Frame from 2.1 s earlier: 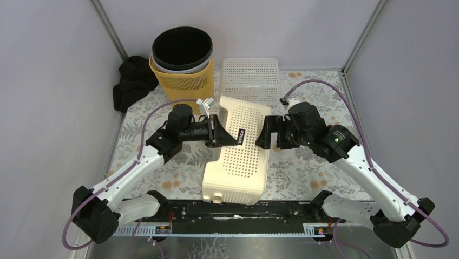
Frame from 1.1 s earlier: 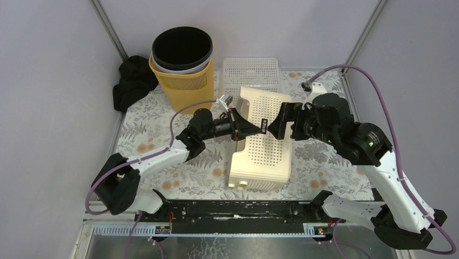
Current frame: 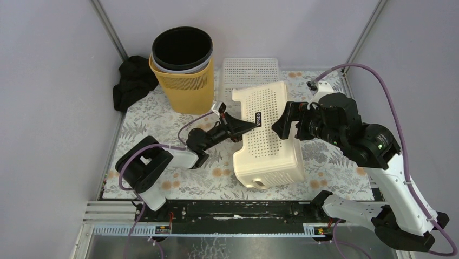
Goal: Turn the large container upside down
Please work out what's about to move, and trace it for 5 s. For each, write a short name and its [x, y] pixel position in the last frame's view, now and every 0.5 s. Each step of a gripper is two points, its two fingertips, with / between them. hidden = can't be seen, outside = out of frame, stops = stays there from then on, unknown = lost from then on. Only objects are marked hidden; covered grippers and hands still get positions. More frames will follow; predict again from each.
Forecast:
large cream perforated basket: [268, 136] [263, 135] [257, 135] [253, 135] [262, 135] [291, 133] [312, 129] [312, 131] [296, 128] [292, 131] [290, 133]
robot's left gripper: [257, 122]/[256, 121] [251, 126]/[251, 125] [245, 125]/[245, 123] [236, 128]/[235, 127] [255, 125]/[254, 123] [290, 122]/[289, 121] [307, 114]/[307, 113] [305, 113]/[304, 112] [277, 120]/[276, 119] [261, 136]/[260, 128] [256, 142]/[256, 134]
robot's right gripper: [273, 126]/[296, 125] [270, 126]/[292, 125] [267, 126]/[289, 125] [266, 129]/[288, 128] [268, 118]/[291, 116] [273, 112]/[296, 109] [271, 110]/[295, 107] [273, 109]/[297, 107] [273, 112]/[297, 109] [269, 116]/[293, 113] [269, 121]/[292, 118]

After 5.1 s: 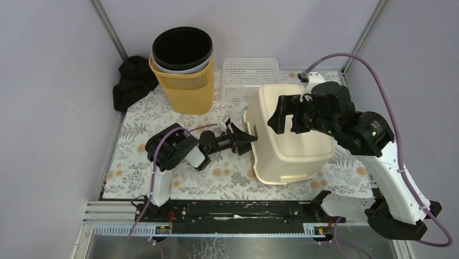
large cream perforated basket: [290, 134] [293, 134] [303, 133] [324, 127] [337, 122] [336, 121] [335, 121] [335, 121] [335, 121] [332, 112] [326, 97]
robot's left gripper: [256, 143]/[256, 135] [251, 145]/[255, 137] [266, 142]/[274, 137] [284, 131]/[292, 126] [291, 119]/[299, 114] [278, 113]/[287, 107] [264, 112]/[273, 108] [252, 122]/[261, 119] [239, 125]/[248, 122] [235, 126]/[244, 123] [229, 126]/[239, 123]
robot's right gripper: [269, 122]/[292, 119] [264, 129]/[287, 126] [260, 134]/[283, 132] [266, 133]/[288, 131] [281, 129]/[304, 134] [311, 124]/[329, 141] [328, 144]/[340, 165] [337, 140]/[348, 162] [343, 134]/[349, 156] [340, 122]/[346, 142] [333, 106]/[335, 125]

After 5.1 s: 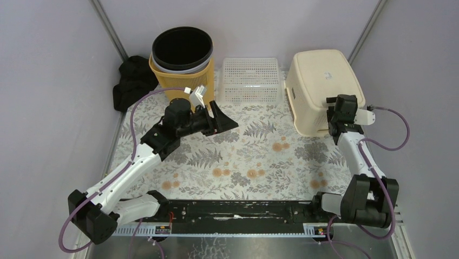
large cream perforated basket: [324, 92] [322, 86] [320, 83] stops
robot's left gripper: [228, 127]/[238, 124] [227, 127]/[237, 124] [226, 125]/[237, 121] [206, 87]/[225, 80] [168, 78]/[183, 62] [171, 82]/[184, 65] [170, 83]/[180, 64] [173, 79]/[179, 58] [169, 80]/[175, 59] [167, 81]/[172, 67] [166, 89]/[170, 79]
robot's right gripper: [331, 102]/[332, 121] [325, 89]/[324, 108] [328, 91]/[332, 111] [317, 88]/[325, 105] [305, 93]/[315, 108] [300, 101]/[310, 116] [298, 104]/[308, 118] [297, 105]/[307, 119] [297, 106]/[307, 119] [295, 106]/[305, 119] [292, 107]/[301, 120]

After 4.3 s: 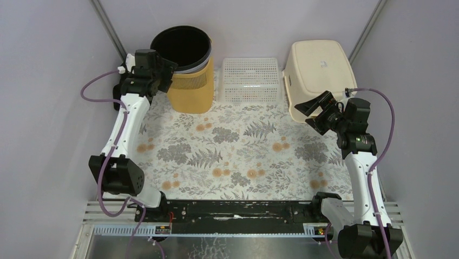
large cream perforated basket: [321, 82] [322, 81] [323, 81] [328, 81] stops
yellow bin with nested buckets: [183, 69] [186, 71] [189, 73] [197, 74] [199, 74] [198, 74] [197, 74] [194, 76] [192, 79] stops
white mesh tray: [250, 81] [253, 82] [256, 82] [262, 84] stops
robot's left gripper: [168, 79]/[173, 63] [167, 82]/[171, 71] [165, 86]/[167, 83] [167, 83]/[169, 80] [170, 81]/[172, 79] [171, 80]/[173, 77] [167, 82]/[175, 73] [164, 82]/[173, 71] [159, 92]/[172, 76] [153, 112]/[160, 94] [153, 109]/[156, 91]
robot's right gripper: [296, 106]/[306, 119] [293, 107]/[303, 120] [290, 108]/[299, 121] [289, 108]/[299, 120] [275, 88]/[286, 101] [238, 69]/[247, 79] [229, 77]/[239, 87] [217, 102]/[228, 109] [229, 94]/[240, 102] [229, 66]/[236, 76] [222, 65]/[227, 77]

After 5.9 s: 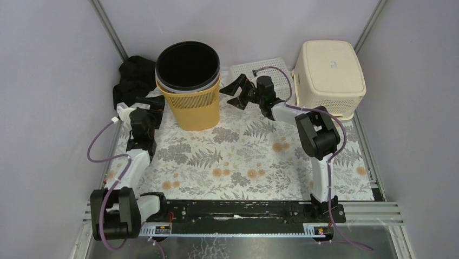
yellow bin with nested buckets: [189, 85] [190, 86] [190, 86] [190, 86] [190, 86] [187, 90] [185, 94] [192, 92] [197, 93] [201, 94] [204, 95]
robot's left gripper: [159, 110]/[162, 93] [173, 113]/[178, 98] [170, 122]/[175, 105] [156, 120]/[158, 101] [154, 115]/[155, 97] [156, 116]/[157, 98] [154, 119]/[156, 101] [163, 119]/[166, 102] [166, 118]/[170, 101] [167, 117]/[172, 100] [171, 117]/[178, 100]
robot's right gripper: [219, 90]/[226, 101] [209, 117]/[218, 123] [227, 96]/[236, 105] [231, 65]/[238, 76] [221, 64]/[226, 75] [218, 76]/[223, 87] [214, 103]/[220, 110] [225, 127]/[233, 131] [238, 76]/[243, 86] [223, 80]/[226, 91] [231, 99]/[235, 110]

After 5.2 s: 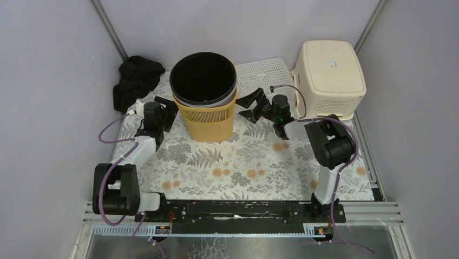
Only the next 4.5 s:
yellow bin with nested buckets: [205, 96] [222, 102] [241, 108] [250, 112] [246, 105] [239, 92] [238, 93] [238, 98] stops
robot's left gripper: [173, 117]/[180, 101] [186, 121]/[194, 105] [207, 118]/[214, 103] [213, 121]/[220, 106] [210, 147]/[221, 134] [231, 151]/[246, 142] [233, 157]/[247, 148] [231, 165]/[246, 158] [223, 138]/[241, 134] [194, 82]/[213, 73]
robot's right gripper: [233, 101]/[238, 112] [246, 110]/[254, 120] [257, 128]/[270, 138] [257, 145]/[272, 154] [269, 138]/[287, 145] [254, 108]/[268, 115] [258, 111]/[272, 117] [262, 111]/[277, 117] [270, 88]/[286, 92] [271, 66]/[282, 69]

